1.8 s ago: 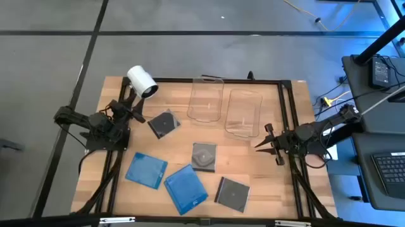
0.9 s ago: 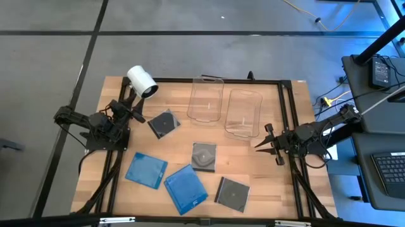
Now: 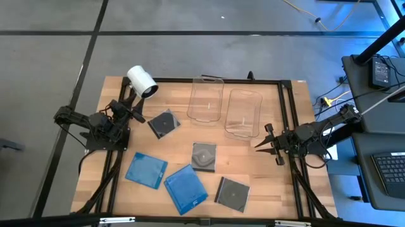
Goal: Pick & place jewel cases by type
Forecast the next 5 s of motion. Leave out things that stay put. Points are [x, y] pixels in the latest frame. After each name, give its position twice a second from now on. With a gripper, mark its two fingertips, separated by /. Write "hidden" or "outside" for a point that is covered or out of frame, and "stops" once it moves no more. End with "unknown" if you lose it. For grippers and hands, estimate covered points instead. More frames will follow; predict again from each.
robot's left gripper: [137, 94]/[144, 98] [137, 94]/[144, 98] [137, 94]/[144, 98] [137, 94]/[144, 98] [141, 96]/[147, 101] [146, 99]/[152, 104] [156, 104]/[161, 110] [174, 115]/[176, 125] [195, 125]/[195, 135] [192, 149]/[190, 159] [182, 179]/[177, 186]
robot's right gripper: [256, 150]/[255, 147] [256, 150]/[255, 147] [256, 150]/[255, 147] [256, 150]/[255, 147] [256, 150]/[255, 147] [258, 149]/[257, 145] [256, 142]/[255, 139] [258, 136]/[257, 133] [239, 142]/[238, 138] [220, 161]/[220, 159] [211, 168]/[211, 166]

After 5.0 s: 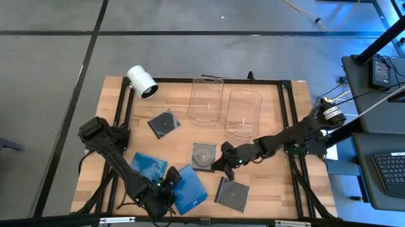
robot's left gripper: [182, 179]/[177, 186] [178, 184]/[172, 192] [178, 185]/[173, 193] [177, 187]/[171, 194] [179, 186]/[173, 193] [181, 183]/[176, 190] [182, 185]/[177, 193] stops
robot's right gripper: [211, 168]/[211, 166] [205, 172]/[205, 170] [206, 175]/[206, 172] [204, 174]/[206, 169] [204, 172]/[206, 167] [202, 177]/[206, 172] [199, 184]/[202, 180] [199, 183]/[202, 178] [199, 184]/[201, 180] [200, 186]/[200, 184] [198, 185]/[198, 184]

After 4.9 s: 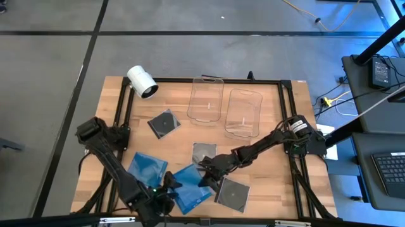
blue translucent disc case: [190, 187] [188, 186] [188, 179] [198, 148] [216, 120] [244, 108] [246, 111] [245, 113] [244, 115] stops
robot's left gripper: [182, 186]/[179, 194] [180, 177]/[179, 188] [162, 158]/[167, 171] [160, 152]/[165, 164] [160, 152]/[165, 163] [160, 150]/[166, 162] [165, 145]/[171, 156] stops
robot's right gripper: [198, 185]/[198, 184] [196, 185]/[195, 184] [191, 180]/[191, 178] [191, 161]/[191, 159] [223, 125]/[224, 123] [252, 114]/[254, 113] [249, 116]/[251, 116] [247, 118]/[248, 118] [246, 118]/[249, 118] [245, 118]/[249, 118] [242, 120]/[247, 120]

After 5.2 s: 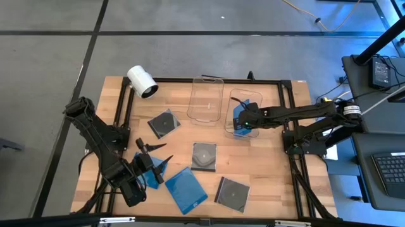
robot's right gripper: [241, 120]/[245, 120] [238, 119]/[242, 118] [238, 117]/[242, 116] [242, 121]/[246, 120] [240, 117]/[244, 115] [252, 122]/[256, 121] [252, 120]/[256, 119] [257, 122]/[262, 121] [249, 122]/[253, 120] [246, 130]/[249, 126] [246, 130]/[248, 126]

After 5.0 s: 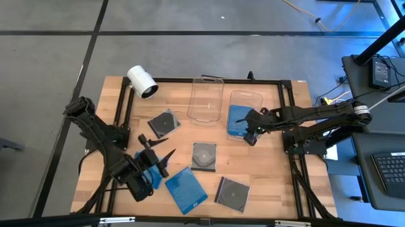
robot's left gripper: [169, 138]/[176, 148] [172, 128]/[180, 137] [173, 117]/[181, 125] [177, 125]/[184, 134] [197, 150]/[201, 161] [219, 169]/[218, 180] [220, 178]/[219, 189] [220, 183]/[218, 193] [221, 182]/[219, 193] [222, 179]/[220, 189] [222, 179]/[220, 190]
robot's right gripper: [246, 130]/[248, 126] [246, 130]/[248, 126] [246, 130]/[248, 126] [246, 130]/[248, 126] [243, 129]/[246, 125] [236, 132]/[237, 128] [241, 161]/[241, 155] [237, 188]/[235, 182] [235, 193]/[233, 188] stops

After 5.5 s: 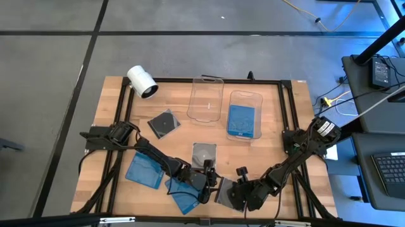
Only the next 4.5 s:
grey CD jewel case: [232, 194] [232, 195] [230, 192] [229, 180] [228, 175] [231, 174] stops
robot's left gripper: [222, 179]/[220, 189] [222, 178]/[220, 189] [222, 178]/[220, 189] [218, 177]/[216, 187] [212, 177]/[213, 187] [214, 176]/[214, 186] [215, 172]/[215, 182] [214, 169]/[215, 178] stops
robot's right gripper: [235, 193]/[233, 187] [234, 193]/[233, 188] [233, 189]/[232, 184] [233, 175]/[232, 170] [232, 172]/[232, 167] [241, 167]/[241, 162] [253, 163]/[253, 158] [252, 164]/[251, 159] [250, 168]/[248, 163] [252, 172]/[251, 167]

